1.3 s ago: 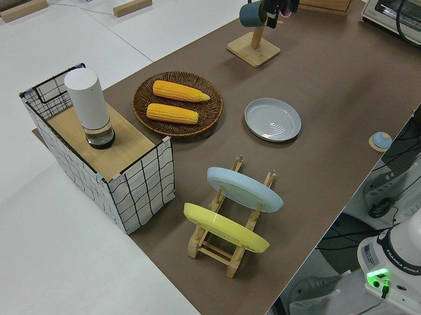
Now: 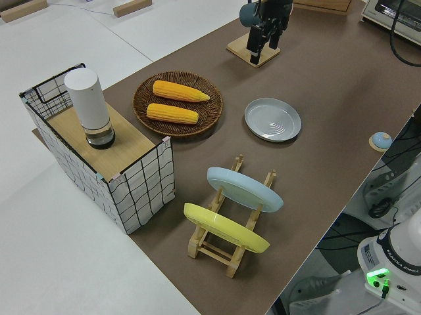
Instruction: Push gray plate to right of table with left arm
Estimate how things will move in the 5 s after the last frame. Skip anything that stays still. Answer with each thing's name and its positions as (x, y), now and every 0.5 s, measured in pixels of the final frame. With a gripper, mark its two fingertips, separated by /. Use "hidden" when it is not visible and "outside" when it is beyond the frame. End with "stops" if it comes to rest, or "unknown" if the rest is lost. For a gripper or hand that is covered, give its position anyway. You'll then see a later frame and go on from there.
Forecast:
gray plate: (273, 119) (273, 119) (272, 119) (271, 119) (270, 118) (273, 113) (292, 95) (309, 79) (319, 72) (328, 65) (328, 65)
black robot gripper: (254, 64)/(273, 49) (245, 109)/(261, 92) (248, 120)/(259, 108) (253, 130)/(259, 122) (257, 135)/(259, 131) (261, 130)/(264, 126) (285, 112)/(287, 108) (305, 96)/(307, 92) (317, 89)/(319, 85) (327, 81)/(329, 77) (322, 77)/(326, 72)

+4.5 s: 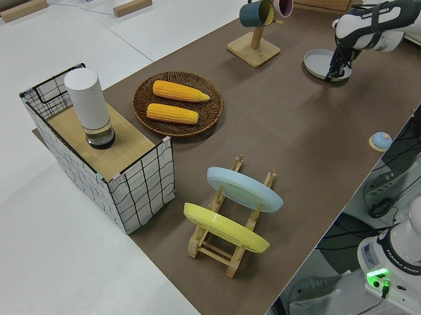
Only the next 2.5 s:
black robot gripper: (327, 81)/(329, 77) (323, 77)/(326, 72) (318, 73)/(324, 67) (314, 69)/(321, 61) (304, 54)/(316, 44) (295, 40)/(311, 27)

